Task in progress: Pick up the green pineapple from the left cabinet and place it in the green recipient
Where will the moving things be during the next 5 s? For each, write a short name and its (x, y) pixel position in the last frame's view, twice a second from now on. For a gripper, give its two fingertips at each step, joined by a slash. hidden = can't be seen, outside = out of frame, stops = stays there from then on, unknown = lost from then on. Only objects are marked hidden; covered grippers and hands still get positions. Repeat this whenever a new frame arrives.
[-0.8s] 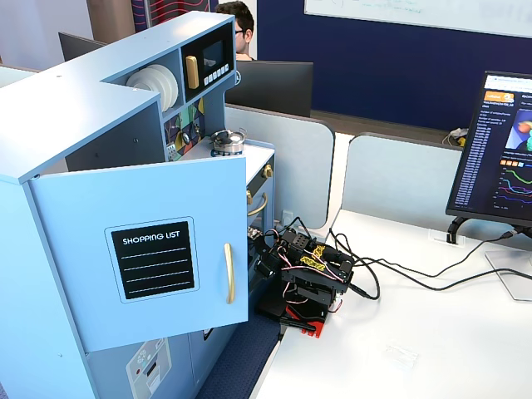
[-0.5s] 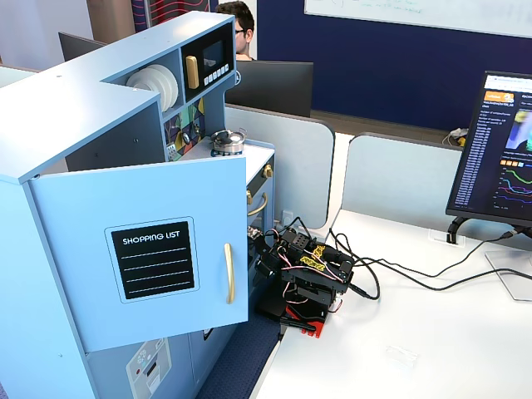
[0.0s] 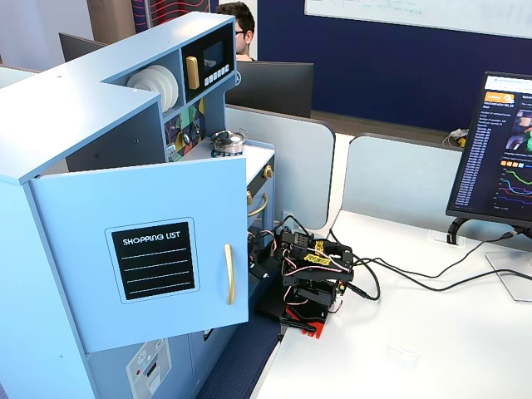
black robot gripper: (214, 269)/(213, 276) (199, 251)/(198, 263) (180, 240)/(180, 254) (163, 240)/(165, 254) (148, 244)/(150, 258) (142, 251)/(144, 261) (148, 230)/(150, 240) (193, 194)/(192, 204) (182, 168)/(180, 177) (181, 164)/(178, 173) (195, 193)/(192, 202)

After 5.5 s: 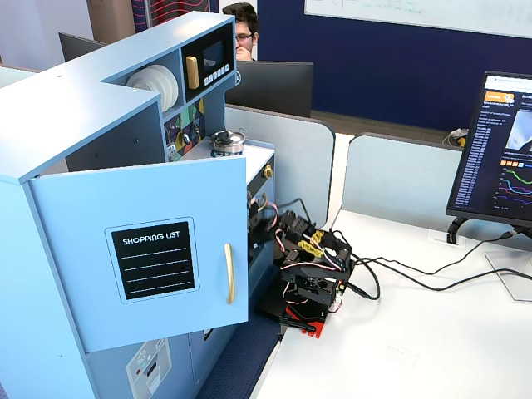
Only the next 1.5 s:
black robot gripper: (209, 223)/(206, 232) (215, 242)/(213, 249) (222, 261)/(220, 266) (226, 272)/(224, 277)

